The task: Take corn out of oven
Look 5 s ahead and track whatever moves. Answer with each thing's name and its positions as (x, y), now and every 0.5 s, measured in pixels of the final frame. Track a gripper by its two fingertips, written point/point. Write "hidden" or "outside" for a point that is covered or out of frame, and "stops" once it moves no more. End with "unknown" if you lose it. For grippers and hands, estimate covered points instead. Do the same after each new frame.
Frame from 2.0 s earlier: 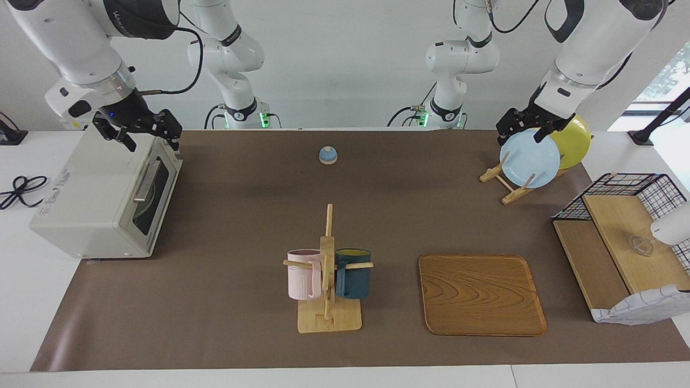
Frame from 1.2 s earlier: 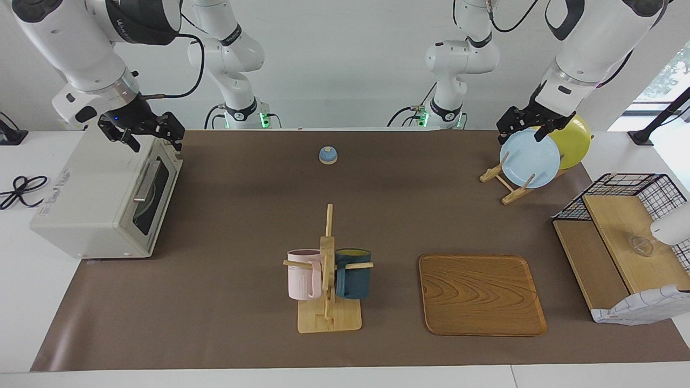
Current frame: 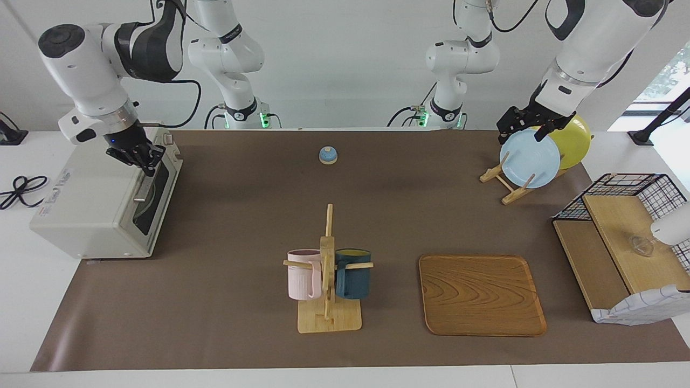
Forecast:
toaster oven door: (152, 197) (152, 197) (152, 197) (153, 197) (167, 200) (179, 206) (185, 210) stops
pale green plate: hidden hidden hidden hidden (136, 197) (145, 198) (149, 198) (151, 199) stops
yellow corn cob: hidden hidden hidden hidden (134, 194) (144, 195) (151, 196) stops
robot's right gripper: (150, 173)/(150, 173) (150, 177)/(150, 177) (151, 179)/(151, 180) (161, 182)/(161, 182) (182, 189)/(183, 189) (208, 207)/(208, 207) (215, 214)/(215, 214) (219, 219)/(219, 219) (229, 220)/(229, 220) (205, 207)/(224, 207) (175, 199)/(195, 200)

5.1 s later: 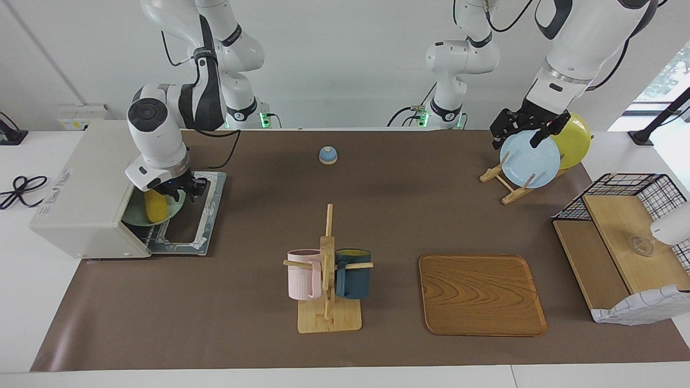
pale green plate: (154, 199) (154, 199) (154, 199) (154, 199) (155, 201) (172, 200) (229, 192) (270, 194) (309, 203) (329, 200) (334, 200)
yellow corn cob: (155, 197) (155, 197) (155, 197) (155, 197) (158, 199) (172, 198) (226, 192) (268, 193) (307, 201) (323, 199) (339, 197)
robot's left gripper: (500, 145)/(535, 143) (499, 146)/(533, 143) (498, 146)/(533, 144) (498, 146)/(532, 144) (497, 147)/(531, 145) (497, 147)/(531, 145) (497, 147)/(531, 145) (495, 150)/(529, 148) (474, 152)/(509, 152) (467, 155)/(502, 156) (460, 155)/(494, 157)
robot's right gripper: (177, 199)/(193, 200) (181, 199)/(194, 199) (173, 197)/(185, 197) (177, 198)/(188, 199) (186, 197)/(186, 197) (217, 188)/(218, 188) (263, 186)/(264, 186) (319, 196)/(320, 196) (340, 200)/(341, 200) (360, 196)/(361, 196) (348, 196)/(362, 196)

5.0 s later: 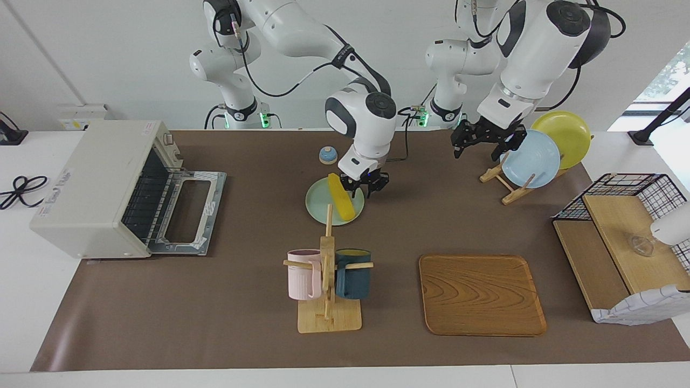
toaster oven door: (188, 212) (188, 212) (188, 212) (188, 212) (188, 212) (188, 212) (184, 209) (171, 202) (156, 198) stops
yellow corn cob: (340, 197) (334, 198) (335, 198) (336, 198) (336, 198) (336, 198) (338, 199) (340, 200) (370, 208) (417, 237) (452, 271)
robot's left gripper: (460, 155)/(494, 157) (455, 158)/(490, 160) (402, 170)/(435, 174) (349, 182)/(379, 187) (329, 196)/(357, 199) (326, 200)/(353, 202) (326, 202)/(353, 200) (332, 204)/(347, 203) (351, 208)/(367, 205) (425, 237)/(443, 236) (449, 283)/(468, 282)
robot's right gripper: (351, 196)/(364, 197) (280, 194)/(294, 197) (240, 214)/(241, 214) (231, 213)/(231, 213) (224, 214)/(224, 214) (221, 214)/(221, 214) (217, 211)/(218, 211) (194, 191)/(195, 191) (158, 178)/(162, 179) (151, 176)/(159, 176) (150, 162)/(165, 163)

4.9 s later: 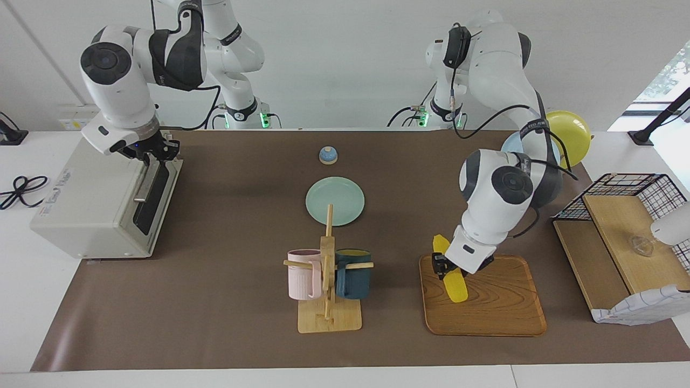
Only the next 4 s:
yellow corn cob: (450, 268) (460, 282) (461, 296) stops
robot's left gripper: (444, 275)/(463, 274) (458, 293)/(477, 291) (457, 303)/(475, 301) (462, 308)/(480, 306) (459, 302)/(491, 299) (484, 253)/(519, 249) (496, 175)/(533, 172) (495, 125)/(529, 120) (498, 126)/(532, 121)
robot's right gripper: (147, 163)/(162, 164) (161, 157)/(176, 157) (162, 154)/(173, 154) (140, 152)/(181, 151) (144, 148)/(186, 146) (135, 138)/(176, 138) stops

